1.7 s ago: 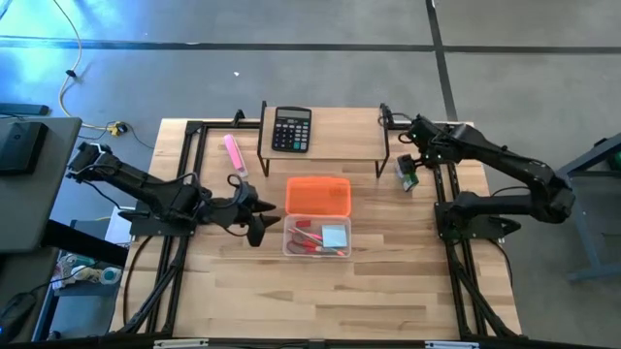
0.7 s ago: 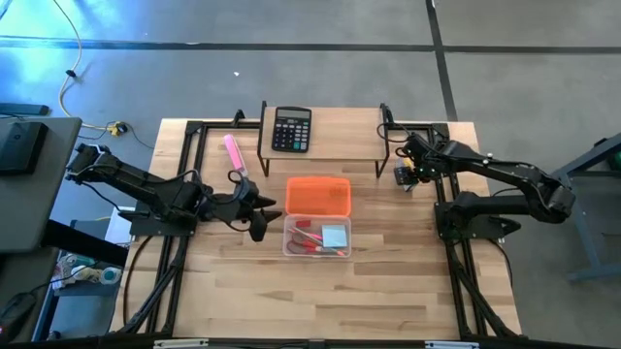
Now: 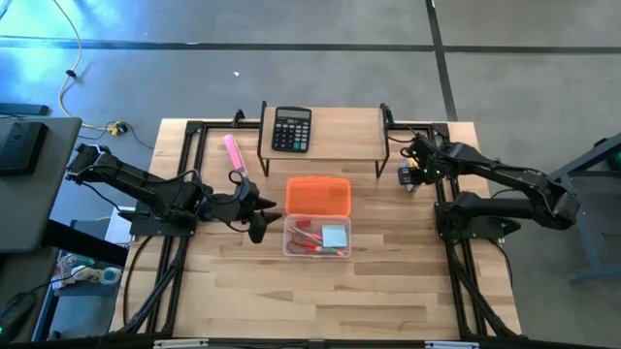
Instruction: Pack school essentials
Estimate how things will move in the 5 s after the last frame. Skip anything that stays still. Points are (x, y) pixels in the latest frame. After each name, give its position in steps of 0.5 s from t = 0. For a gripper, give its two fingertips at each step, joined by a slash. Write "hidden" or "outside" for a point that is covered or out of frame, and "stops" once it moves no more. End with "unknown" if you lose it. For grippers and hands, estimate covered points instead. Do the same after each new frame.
yellow and green crayon box: (408, 174) (415, 153) (419, 132) (402, 124) (359, 159) (339, 195) (330, 215) (324, 227) stops
robot's left gripper: (277, 205)/(282, 215) (277, 205)/(282, 215) (277, 205)/(282, 215) (277, 208)/(281, 219) (276, 214)/(279, 225) (267, 226)/(269, 237) stops
robot's right gripper: (411, 180)/(417, 180) (413, 174)/(419, 175) (423, 141)/(429, 141) (408, 135)/(413, 134) (369, 171)/(374, 167) (346, 203)/(350, 196) (337, 227)/(340, 220) (333, 231)/(333, 224) (332, 231)/(333, 225) (333, 232)/(334, 224) (334, 242)/(336, 229)

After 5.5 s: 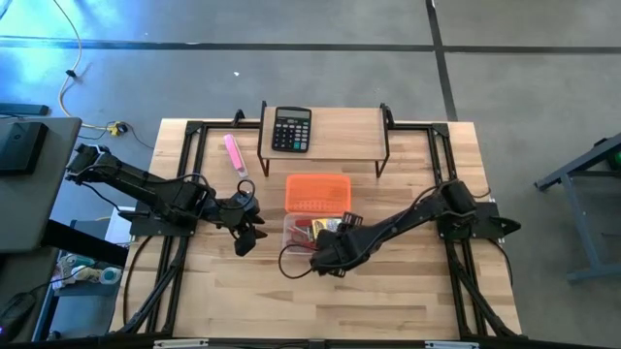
yellow and green crayon box: (328, 230) (328, 230) (328, 230) (328, 230) (328, 230) (328, 230) (328, 230) (325, 231) (316, 242) (304, 258) (281, 266)
clear pencil case with orange lid: (317, 215) (317, 215) (317, 215) (317, 215) (317, 215) (317, 215) (317, 215) (314, 217) (303, 229) (290, 245) (270, 253)
robot's left gripper: (264, 224)/(267, 235) (265, 225)/(267, 237) (265, 225)/(268, 237) (268, 231)/(273, 242) (280, 234)/(281, 248) (290, 244)/(291, 257) (294, 247)/(295, 261) (292, 252)/(293, 262) (285, 274)/(284, 277) (270, 291)/(269, 294) (243, 295)/(243, 297)
robot's right gripper: (336, 247)/(340, 234) (338, 220)/(347, 209) (358, 185)/(370, 178) (370, 182)/(382, 175) (350, 219)/(358, 209) stops

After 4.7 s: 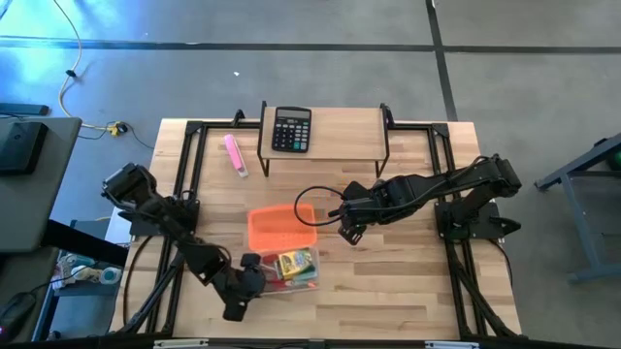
yellow and green crayon box: (296, 263) (275, 268) (269, 270) (262, 271) stops
clear pencil case with orange lid: (283, 249) (264, 254) (259, 256) (252, 255) stops
robot's left gripper: (261, 294)/(260, 297) (236, 299)/(235, 302) (231, 300)/(231, 302) (226, 298)/(225, 306) (224, 299)/(223, 307) (219, 290)/(218, 297) (200, 300)/(202, 304) (205, 307)/(208, 309) (213, 315)/(216, 317) (220, 313)/(223, 314) (226, 307)/(227, 307)
robot's right gripper: (349, 220)/(358, 209) (350, 219)/(359, 209) (350, 219)/(359, 209) (349, 217)/(359, 207) (349, 216)/(358, 205) (339, 215)/(348, 205) (307, 211)/(313, 201) (293, 204)/(298, 194) (284, 205)/(289, 195) (277, 202)/(283, 192) (277, 206)/(283, 197)

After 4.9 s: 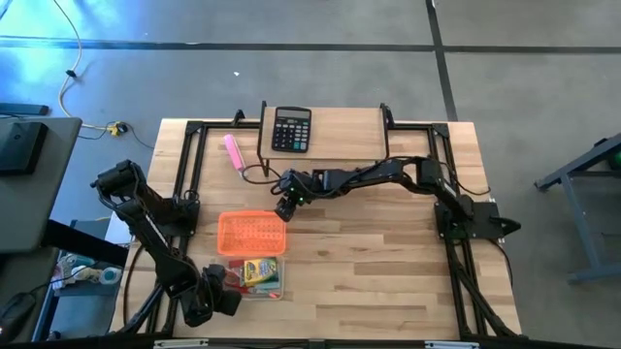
clear pencil case with orange lid: (250, 256) (252, 254) (251, 254) (251, 254) (251, 255) (251, 256) (251, 255) (260, 210) (263, 200) stops
robot's left gripper: (224, 308)/(226, 308) (233, 304)/(234, 304) (236, 301)/(237, 302) (236, 301)/(238, 301) (239, 299)/(240, 300) (243, 296)/(244, 296) (244, 293)/(246, 293) (250, 289)/(251, 290) (254, 286)/(255, 287) (248, 268)/(249, 269) (234, 250)/(235, 250)
robot's right gripper: (277, 205)/(283, 196) (278, 210)/(284, 202) (278, 214)/(284, 205) (278, 213)/(283, 205) (272, 217)/(276, 208) (269, 224)/(273, 214) (266, 229)/(269, 219) (271, 236)/(274, 224) (269, 221)/(274, 210) (273, 211)/(278, 201) (279, 217)/(285, 207)

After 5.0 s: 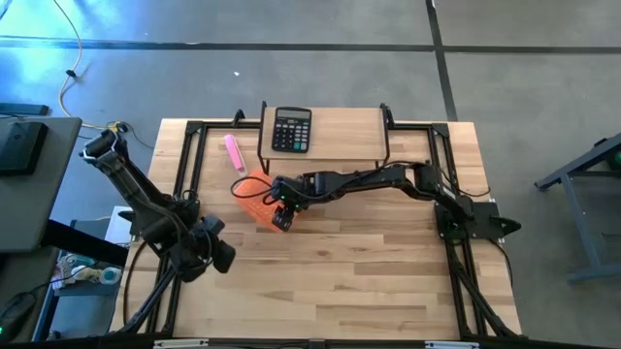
clear pencil case with orange lid: (266, 202) (275, 223) (281, 244) (284, 247) (286, 249) (288, 251) (290, 252) (288, 253) stops
robot's left gripper: (234, 250)/(235, 250) (229, 244)/(230, 245) (239, 233)/(240, 234) (252, 229)/(252, 231) (260, 233)/(260, 234) (264, 235)/(264, 237) (263, 237)/(263, 238) (259, 246)/(259, 247) (255, 258)/(256, 259) stops
robot's right gripper: (279, 217)/(285, 207) (287, 243)/(292, 233) (292, 267)/(297, 256) (287, 273)/(293, 261) (295, 276)/(303, 265) (308, 276)/(316, 266) (313, 279)/(322, 269) (318, 269)/(328, 260) (320, 252)/(329, 243) (321, 245)/(330, 236) (328, 244)/(338, 234)

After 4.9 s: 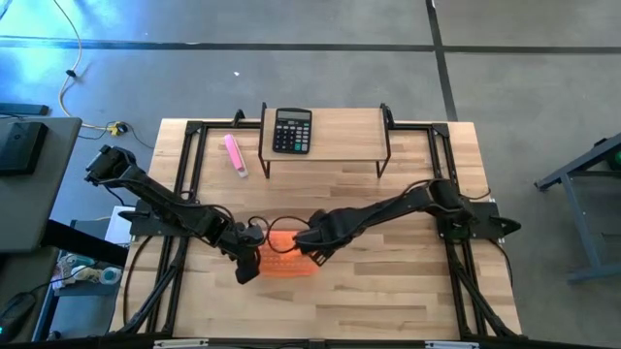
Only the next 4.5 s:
robot's left gripper: (256, 262)/(257, 263) (257, 261)/(257, 263) (258, 261)/(258, 262) (257, 260)/(258, 261) (256, 260)/(257, 262) (256, 265)/(256, 267) (258, 266)/(258, 268) (254, 253)/(254, 254) (241, 203)/(241, 204) (225, 192)/(224, 193)
robot's right gripper: (329, 245)/(338, 235) (306, 258)/(312, 251) (305, 264)/(305, 263) (304, 266)/(304, 266) (304, 269)/(304, 269) (305, 266)/(305, 266) (305, 258)/(305, 258) (309, 241)/(309, 241) (326, 205)/(326, 205) (353, 194)/(353, 194)

